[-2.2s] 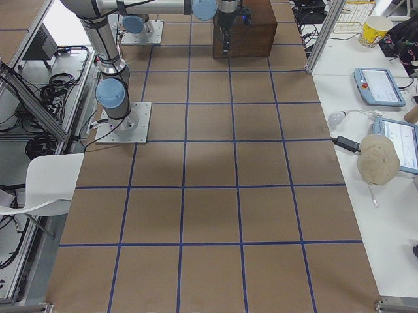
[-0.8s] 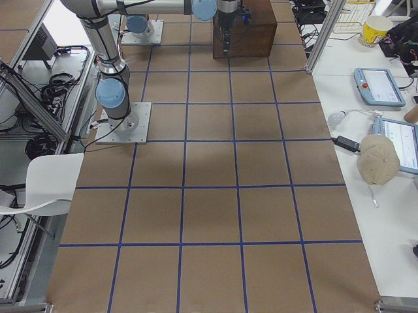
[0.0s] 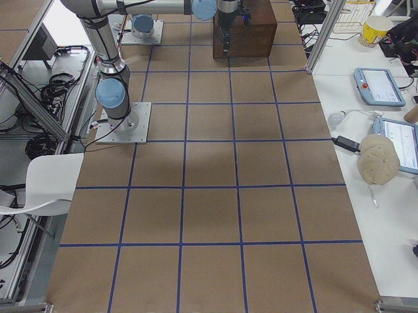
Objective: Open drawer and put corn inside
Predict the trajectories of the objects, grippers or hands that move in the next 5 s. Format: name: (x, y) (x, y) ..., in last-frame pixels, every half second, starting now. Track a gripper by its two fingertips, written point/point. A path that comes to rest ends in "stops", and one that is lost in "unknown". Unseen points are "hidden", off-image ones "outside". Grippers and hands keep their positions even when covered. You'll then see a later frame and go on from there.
robot's left gripper: outside outside/(230, 1) (230, 3)/(231, 7) (230, 8)/(231, 11) (230, 12)/(231, 14) (230, 13)/(232, 15) (230, 14)/(232, 16) (230, 15)/(232, 17) (230, 13)/(232, 15) (229, 11)/(231, 13) (228, 9)/(230, 11)

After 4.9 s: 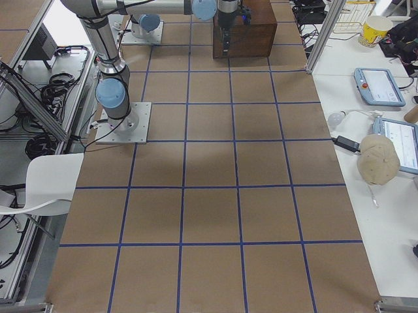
robot's left gripper: (228, 9)/(230, 11) (227, 7)/(230, 9) (227, 5)/(229, 7) outside/(229, 3) outside/(226, 1) (225, 2)/(223, 6) (224, 7)/(221, 12) (224, 9)/(221, 13) (223, 11)/(222, 13) (223, 10)/(222, 11) (227, 1)/(226, 2)

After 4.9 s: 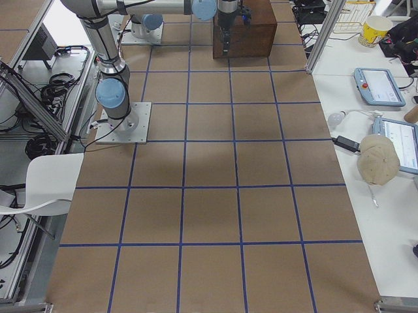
robot's left gripper: (226, 2)/(225, 4) outside outside outside/(240, 2) (236, 7)/(237, 8) (235, 4)/(238, 9) outside/(239, 3) outside outside outside outside

